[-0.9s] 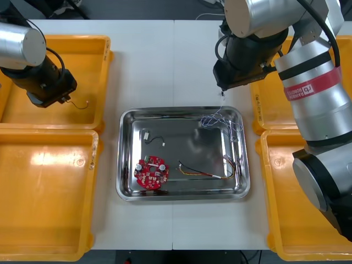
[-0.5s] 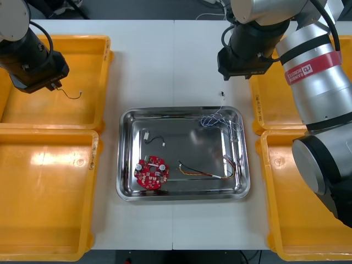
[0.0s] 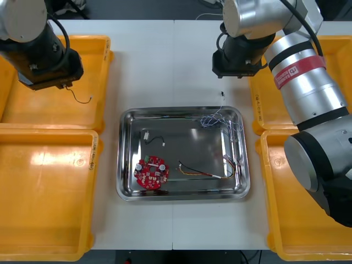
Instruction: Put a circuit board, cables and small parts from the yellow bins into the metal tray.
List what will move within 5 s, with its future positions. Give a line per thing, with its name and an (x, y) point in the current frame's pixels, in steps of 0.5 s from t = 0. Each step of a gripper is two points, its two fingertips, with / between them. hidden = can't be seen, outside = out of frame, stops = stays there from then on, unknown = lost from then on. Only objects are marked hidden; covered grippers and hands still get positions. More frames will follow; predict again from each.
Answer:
short black cable with white connectors: (78, 96) (125, 113) (155, 127) (162, 133) (169, 140) stops
tangled blue and white wire: (221, 119) (221, 119) (221, 119) (221, 119) (221, 119) (220, 121) (219, 123) (218, 128) (217, 133) stops
robot's left gripper: (67, 84)/(63, 85) (116, 102)/(112, 103) (158, 118)/(154, 119) (165, 128)/(161, 129) (163, 130)/(159, 131) (167, 130)/(157, 131) (172, 130)/(155, 132) (163, 127)/(145, 129) (135, 111)/(116, 115) (101, 101)/(80, 101) (62, 103)/(40, 104)
robot's right gripper: (221, 76)/(238, 76) (215, 79)/(231, 79) (220, 83)/(236, 84) (217, 89)/(232, 90) (219, 91)/(226, 92) (224, 94)/(224, 94) (224, 92)/(225, 92) (224, 103)/(225, 103) (220, 120)/(221, 120) (212, 124)/(229, 124) (213, 124)/(231, 123)

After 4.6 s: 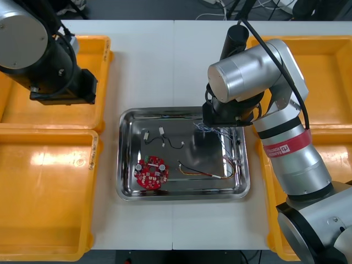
robot's left gripper: (94, 101)/(73, 102) (55, 104)/(34, 105) (26, 113)/(3, 115) (14, 129)/outside (10, 130)/outside (11, 127)/outside stops
robot's right gripper: (212, 124)/(229, 123) (215, 125)/(232, 124) (225, 90)/(243, 91) (271, 78)/(291, 79) (328, 104)/(350, 106) (329, 120)/(350, 122) (331, 122)/(351, 124) (341, 137)/outside stops

